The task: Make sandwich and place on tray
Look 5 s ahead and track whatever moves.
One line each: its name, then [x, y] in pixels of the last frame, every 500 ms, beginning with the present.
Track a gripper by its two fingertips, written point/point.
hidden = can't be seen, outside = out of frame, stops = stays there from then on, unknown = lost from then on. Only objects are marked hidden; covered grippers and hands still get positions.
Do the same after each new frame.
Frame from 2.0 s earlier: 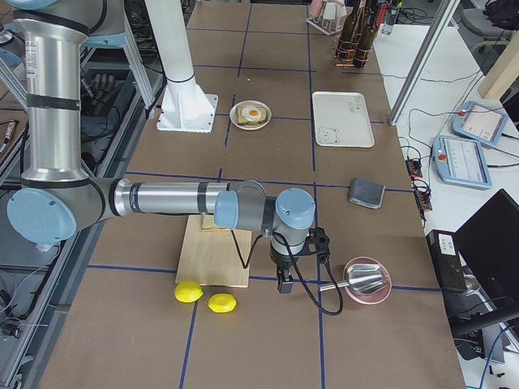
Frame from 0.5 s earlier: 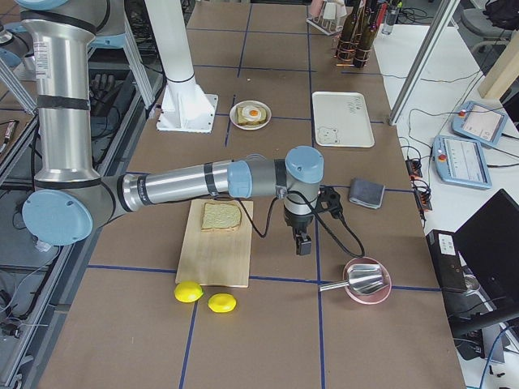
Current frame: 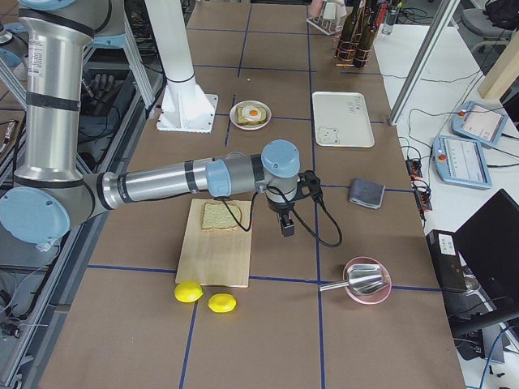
plain bread slice: [221, 216] [221, 216] [221, 216] [221, 216] [221, 216] [221, 216] [221, 216] [223, 210] [228, 190] [241, 152] [253, 114]
robot's right gripper: [276, 206]/[285, 231] [260, 205]/[265, 228] [248, 214]/[250, 235] [239, 213]/[242, 230] [233, 218]/[235, 231] [230, 220]/[232, 232] [231, 225]/[231, 227] [232, 220]/[232, 221] [235, 198]/[235, 198] [254, 161]/[254, 162] [264, 115]/[264, 116]

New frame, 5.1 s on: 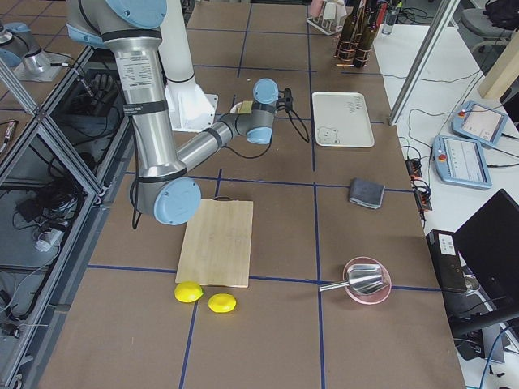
robot's left gripper: outside outside outside outside outside outside outside outside outside/[305, 2] [303, 34]/[297, 37] [279, 68]/[278, 71]
robot's right gripper: [263, 112]/[263, 113] [255, 105]/[255, 106] [255, 111]/[255, 111] [256, 113]/[256, 113] [256, 110]/[258, 116] [268, 108]/[270, 125] [292, 127]/[295, 145] [303, 167]/[311, 185] [300, 214]/[308, 237] [283, 243]/[289, 270] [280, 246]/[285, 273]

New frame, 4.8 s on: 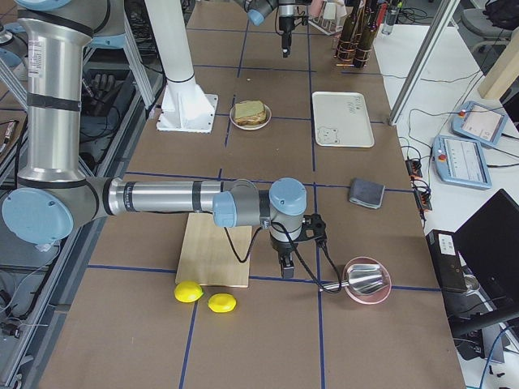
plain bread slice: [250, 110] [250, 110] [250, 110] [250, 110] [250, 110] [252, 109] [255, 107] [277, 101] [306, 94] [335, 88] [342, 96]
white plate with egg toast: [251, 115] [251, 115] [251, 115] [251, 115] [251, 115] [253, 114] [256, 112] [278, 107] [307, 100] [336, 93] [344, 101]
robot's left gripper: [289, 55]/[286, 57] [268, 79]/[267, 83] [256, 91]/[255, 94] [250, 98]/[250, 101] [249, 104]/[249, 106] [249, 105]/[249, 105] [251, 103]/[251, 103] [275, 88]/[275, 89] [306, 77]/[307, 78] [329, 80]/[329, 80] [338, 88]/[339, 88]

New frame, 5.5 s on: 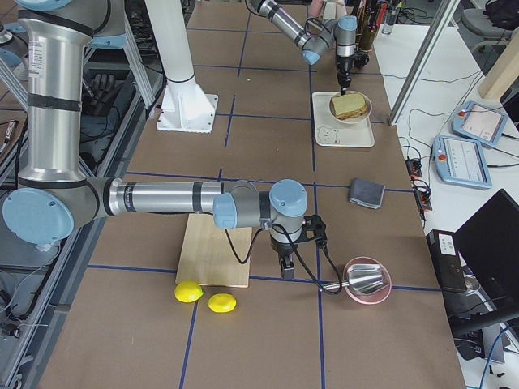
white plate with egg toast: [350, 109] [349, 113] [347, 117] stops
robot's left gripper: [343, 95]/[343, 95] [338, 102]/[340, 104] [340, 96]/[344, 101] [340, 69]/[342, 76] [329, 28]/[326, 35] [320, 3]/[315, 10] outside/[300, 2] outside/[282, 3] stops
robot's right gripper: [280, 247]/[285, 274] [280, 247]/[286, 274] [282, 247]/[287, 274] [283, 246]/[288, 273] [284, 246]/[289, 273] [290, 241]/[295, 268] [295, 233]/[299, 261] [277, 247]/[277, 276] [279, 240]/[280, 268] stops

